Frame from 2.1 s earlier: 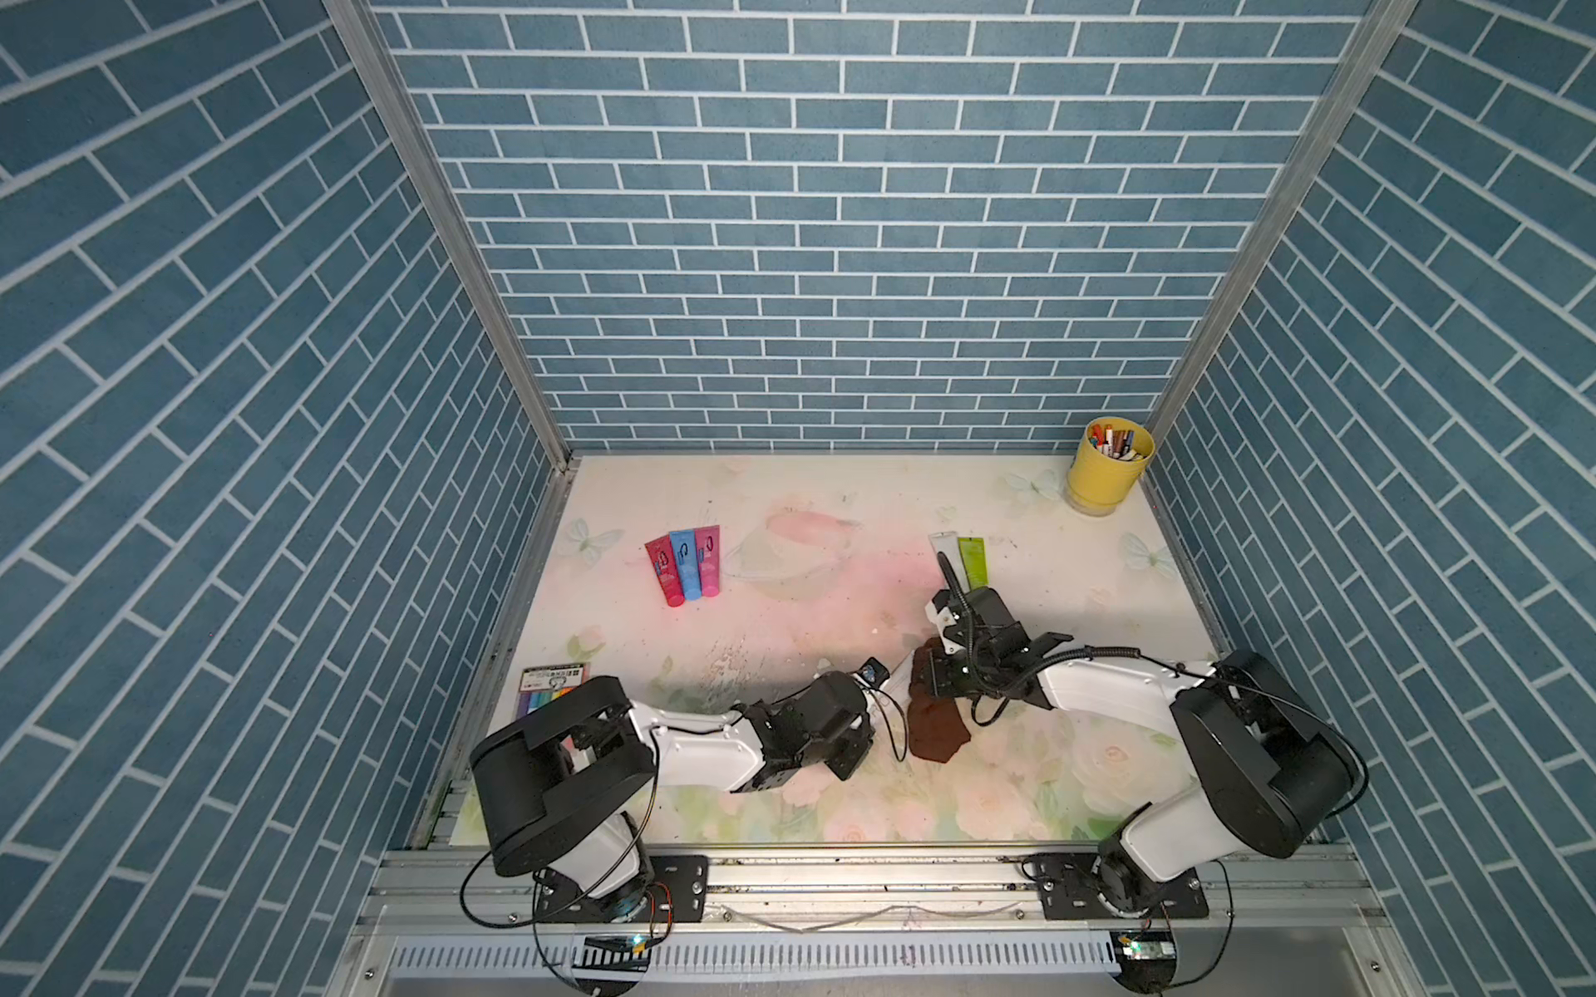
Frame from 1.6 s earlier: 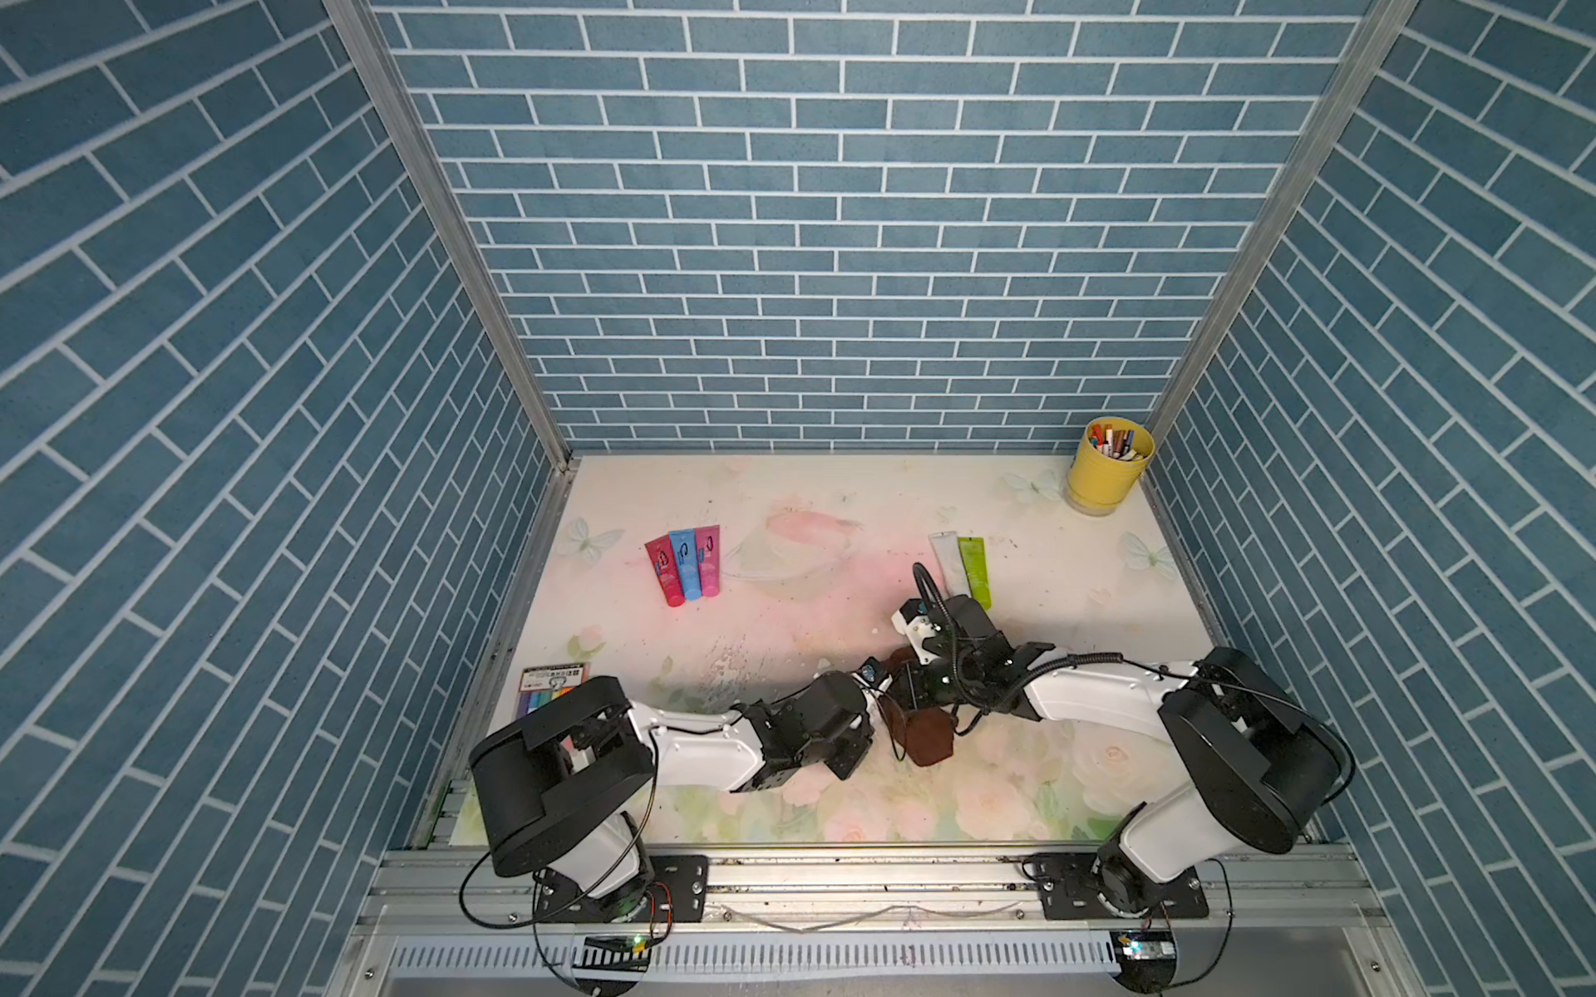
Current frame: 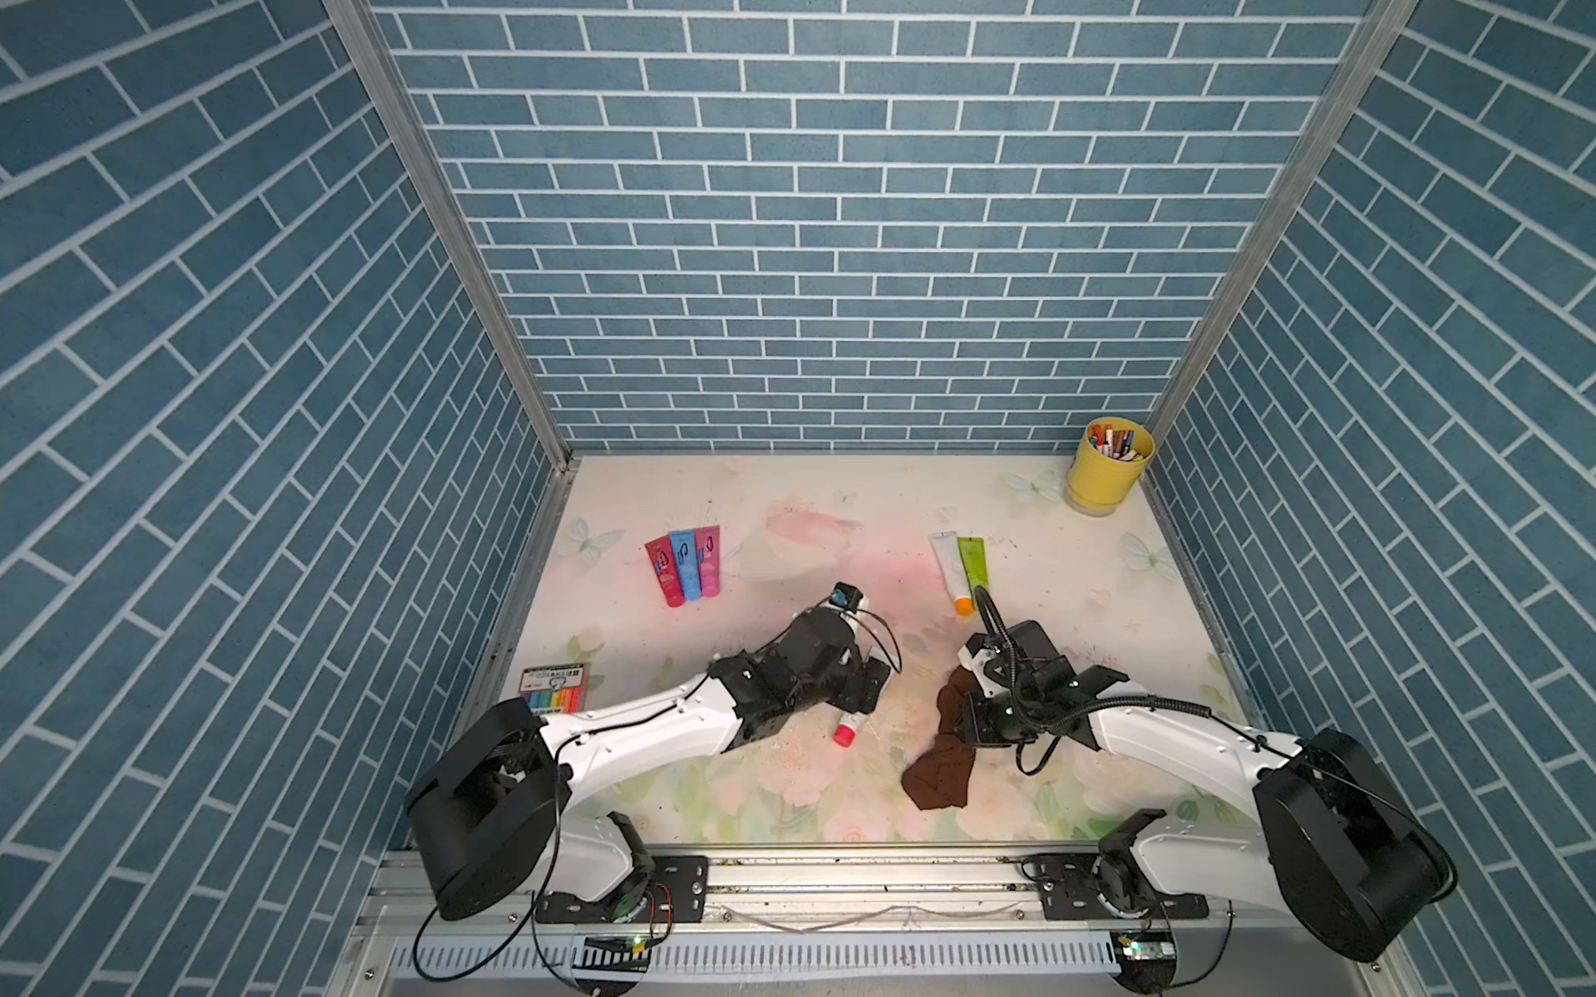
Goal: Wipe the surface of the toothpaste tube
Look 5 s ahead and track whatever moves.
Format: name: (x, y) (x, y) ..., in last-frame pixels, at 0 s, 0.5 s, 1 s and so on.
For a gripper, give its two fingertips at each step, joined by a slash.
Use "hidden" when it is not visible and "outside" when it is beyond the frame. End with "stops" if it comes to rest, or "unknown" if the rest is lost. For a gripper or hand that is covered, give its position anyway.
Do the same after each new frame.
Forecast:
white tube with red cap: (868, 698) (868, 698) (868, 698) (870, 698) hidden hidden hidden hidden (840, 661) stops
robot's left gripper: (842, 654)/(887, 672) (840, 678)/(870, 690) (851, 692)/(870, 700) (859, 693)/(866, 697) (828, 663)/(834, 665) (835, 658)/(839, 660) (841, 655)/(872, 674) (798, 653)/(841, 668) (807, 655)/(847, 666) (814, 669)/(851, 680) (814, 671)/(849, 685)

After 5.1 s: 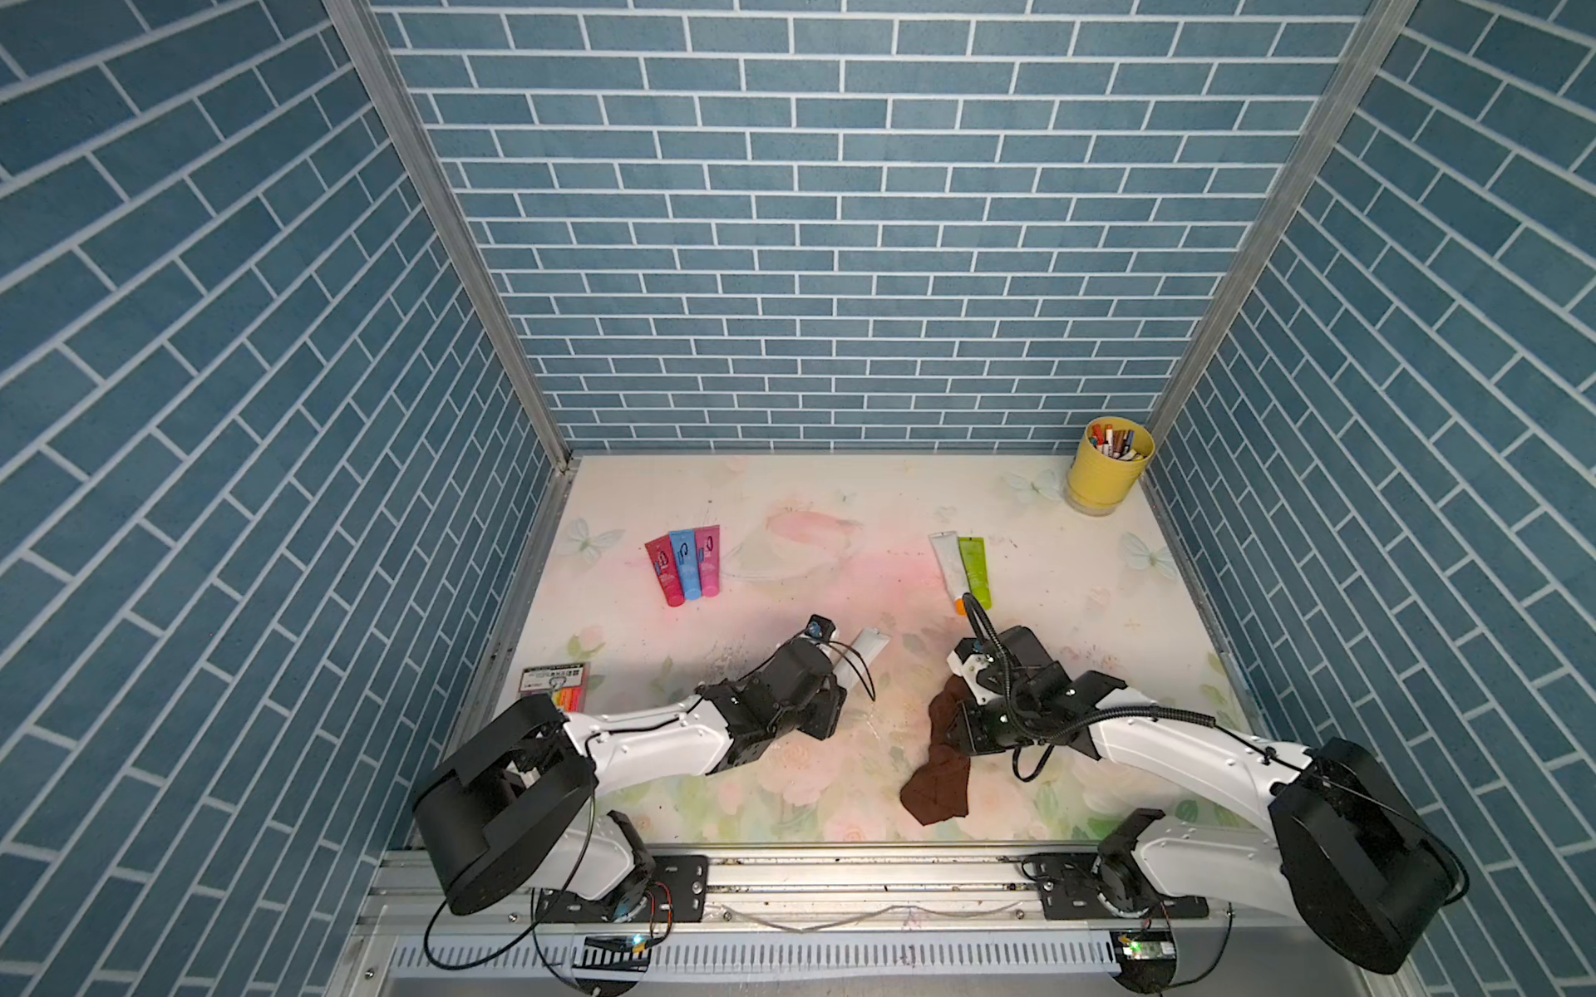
brown cloth: (940, 755) (942, 754) (948, 747) (949, 718) (940, 713) (925, 715) (918, 723) (915, 713) stops
white tube with red cap: (850, 665) (860, 671) (883, 687) stops
robot's left gripper: (811, 682)/(844, 696) (817, 705)/(832, 713) (844, 720)/(858, 732) stops
robot's right gripper: (944, 738)/(947, 737) (944, 738)/(947, 738) (957, 727)/(960, 727) (930, 690)/(934, 690) (913, 689)/(916, 688) (886, 706)/(889, 705) (877, 712)/(880, 711) (896, 683)/(900, 683) (915, 673)/(918, 673) (888, 694)/(891, 693) (913, 678)/(916, 678)

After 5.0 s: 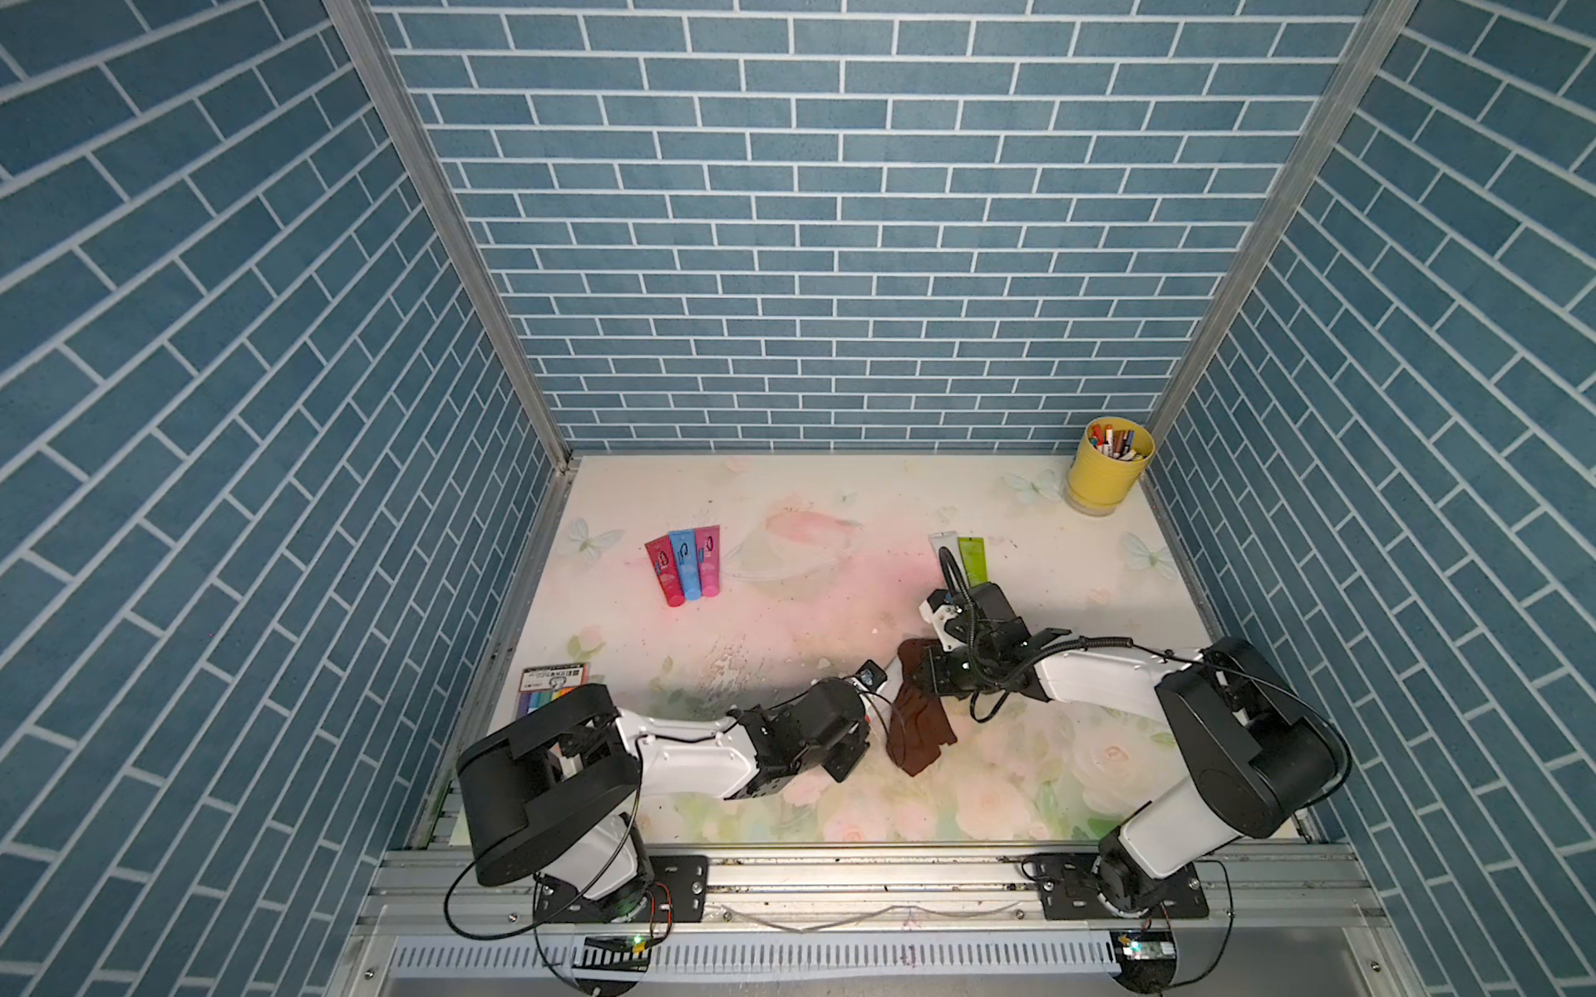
brown cloth: (920, 708) (916, 722) (922, 714) (916, 727) (931, 718) (945, 736) (950, 750) stops
white tube with red cap: (885, 695) (885, 695) (885, 695) (886, 696) (891, 699) (898, 654) (909, 603) (928, 578) stops
robot's left gripper: (855, 720)/(867, 733) (853, 722)/(865, 735) (856, 722)/(869, 735) (854, 723)/(867, 736) (859, 726)/(871, 739) (854, 701)/(868, 710) (899, 628)/(915, 632) (913, 610)/(928, 611) (920, 609)/(931, 610) (902, 586)/(939, 586) (905, 568)/(940, 568)
robot's right gripper: (912, 679)/(914, 679) (887, 708)/(889, 707) (922, 684)/(926, 684) (891, 713)/(894, 713) (935, 694)/(938, 694) (958, 748)/(961, 748) stops

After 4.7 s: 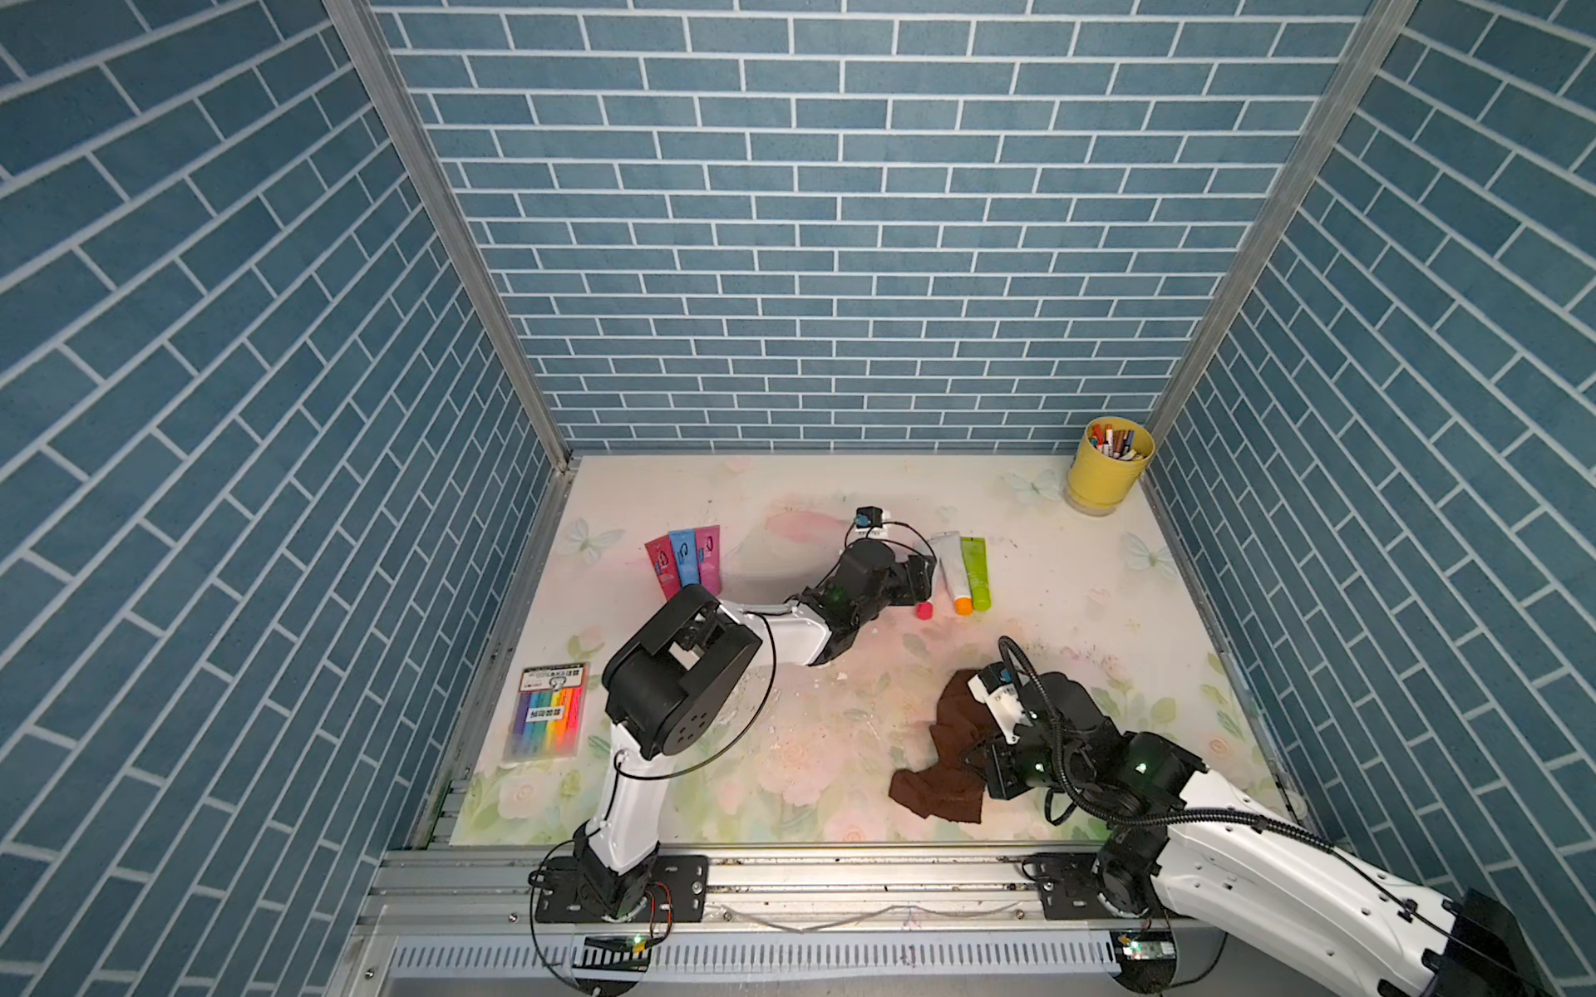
pink tube: (708, 561) (708, 561) (708, 561) (708, 561) (708, 561) (708, 561) hidden hidden (708, 561) hidden (786, 576)
robot's left gripper: (894, 563)/(933, 561) (907, 580)/(941, 580) (924, 584)/(955, 585) (927, 575)/(960, 577) (924, 574)/(958, 577) (821, 519)/(858, 520) (694, 551)/(729, 547) (685, 564)/(718, 560) (694, 566)/(722, 564) (704, 574)/(728, 572) (728, 582)/(744, 582)

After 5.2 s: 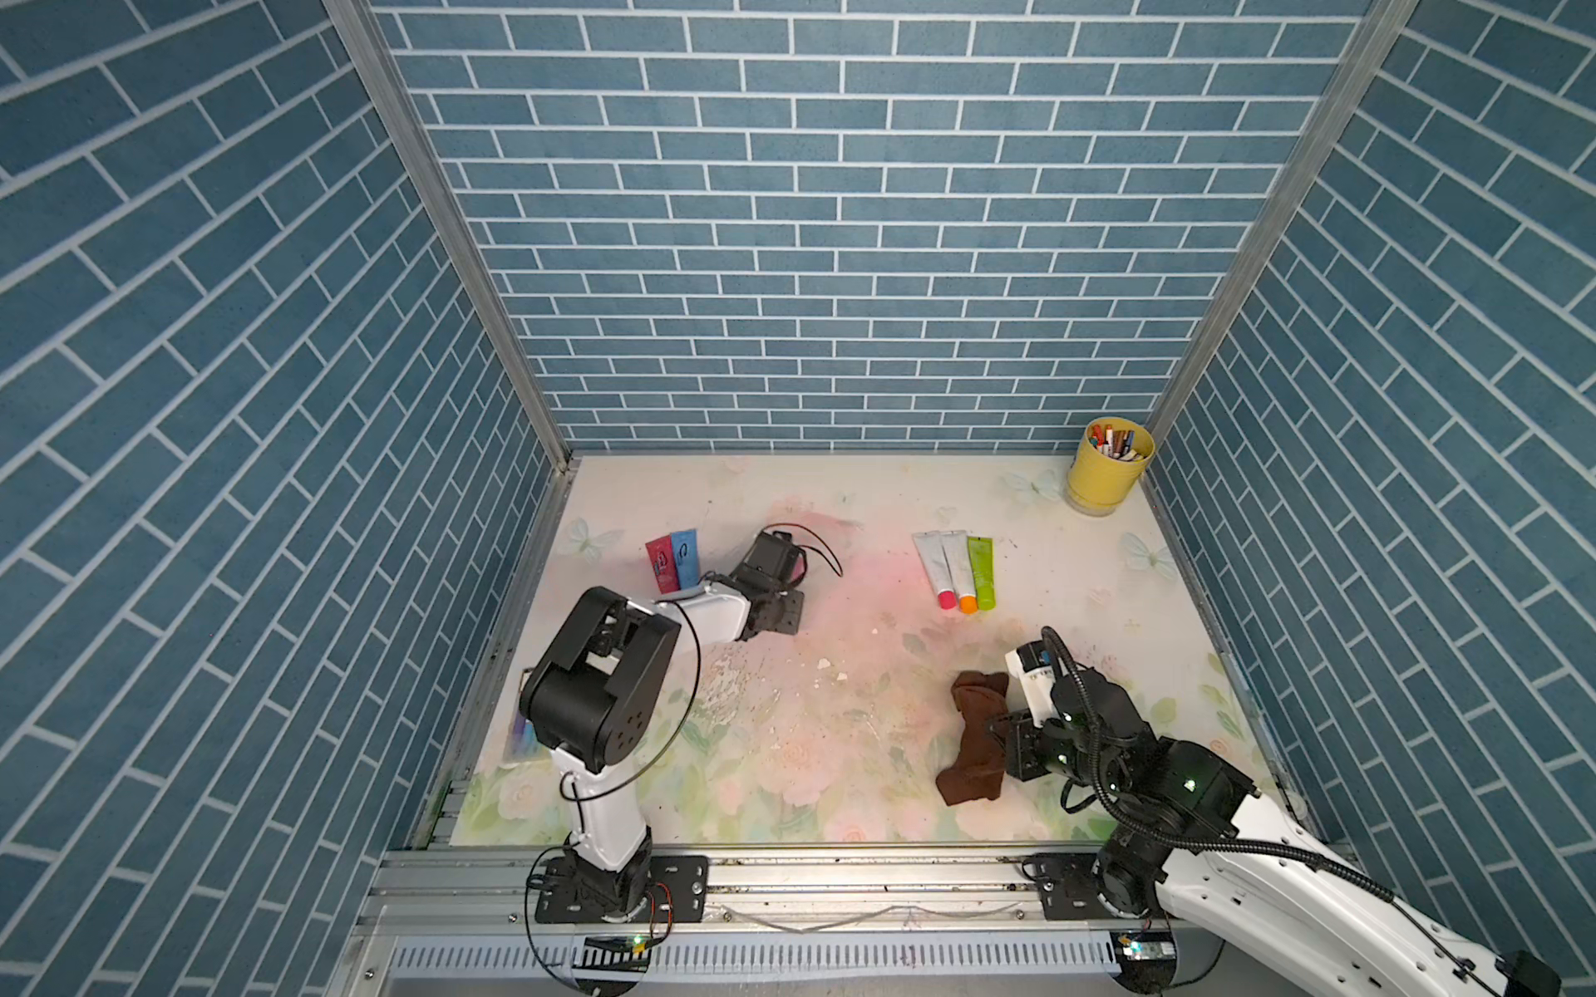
brown cloth: (975, 740) (985, 713) (965, 702) (950, 696) (938, 692) stops
pink tube: (786, 576) (890, 673) stops
robot's left gripper: (772, 606)/(788, 609) (860, 692)/(874, 704) stops
robot's right gripper: (986, 724)/(990, 723) (996, 688)/(1000, 688) (954, 672)/(958, 672) (926, 659)/(929, 659) (911, 664)/(914, 663) (873, 672)/(875, 672) (914, 650)/(917, 651) (909, 652)/(912, 652) (869, 688)/(871, 687) (892, 678)/(894, 678) (903, 672)/(906, 672)

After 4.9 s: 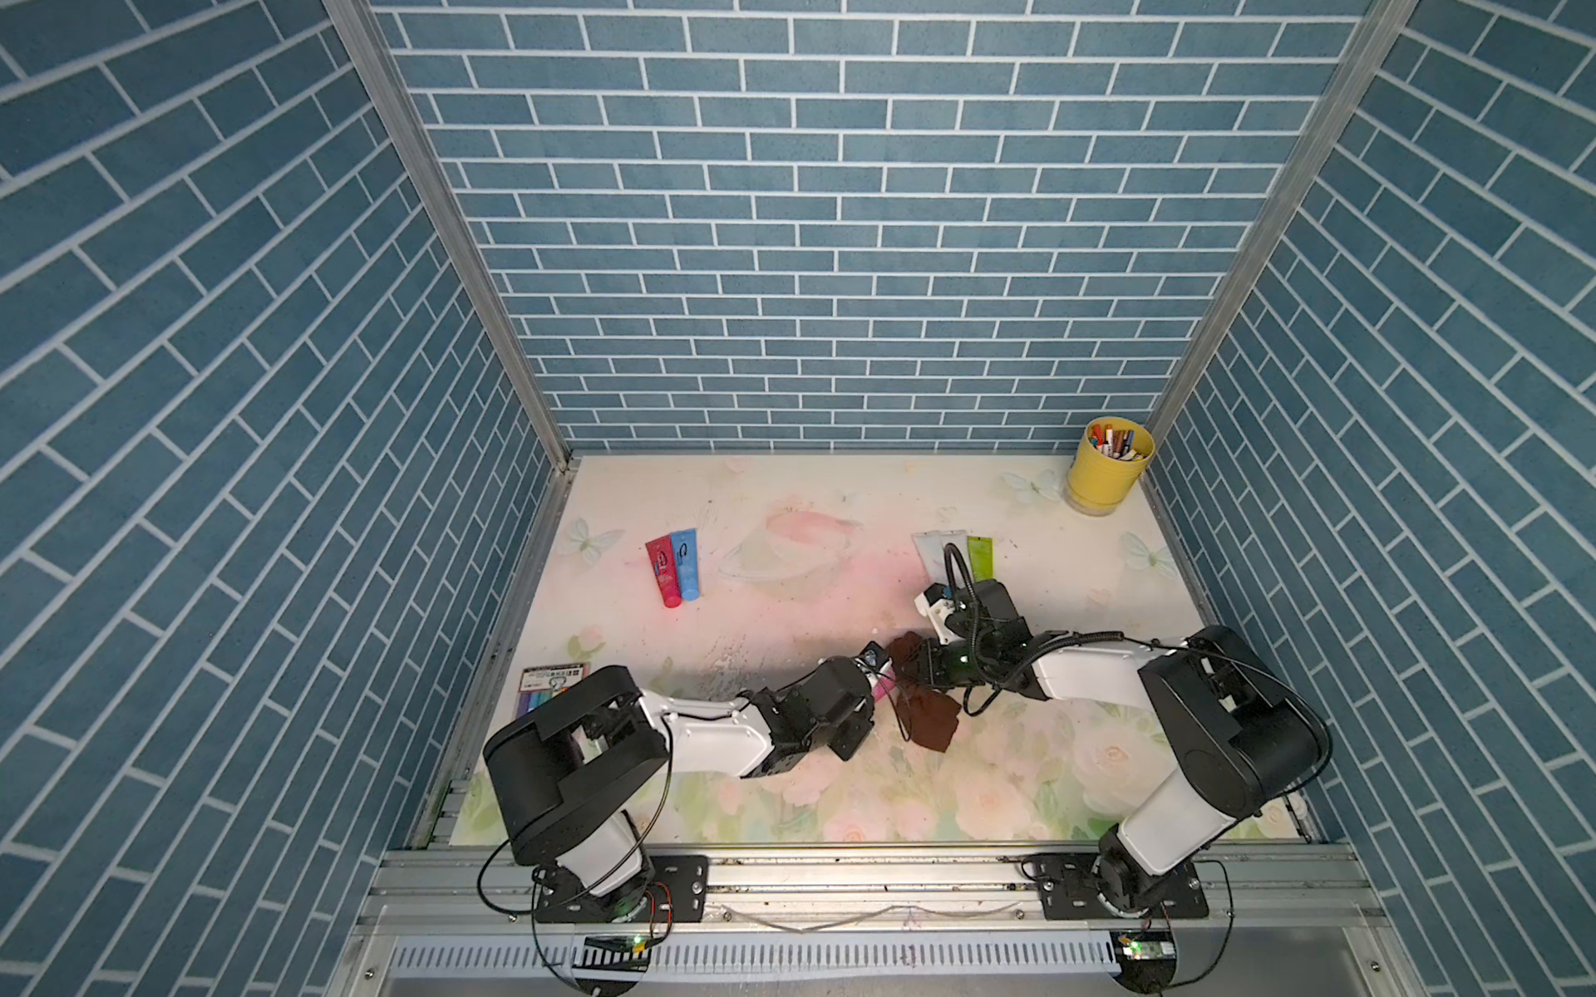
brown cloth: (925, 693) (929, 693) (933, 693) (941, 702) (951, 717) (961, 732) stops
robot's left gripper: (855, 701)/(869, 715) (853, 705)/(867, 718) (850, 705)/(864, 718) (850, 712)/(869, 727) (875, 699)/(905, 719) (868, 687)/(888, 693) (874, 690)/(892, 696) (866, 680)/(873, 682) (804, 648)/(809, 650) (837, 662)/(853, 672) (796, 639)/(839, 656)
robot's right gripper: (903, 673)/(906, 673) (893, 679)/(896, 679) (917, 668)/(919, 669) (949, 688)/(952, 689) (969, 714)/(972, 714) stops

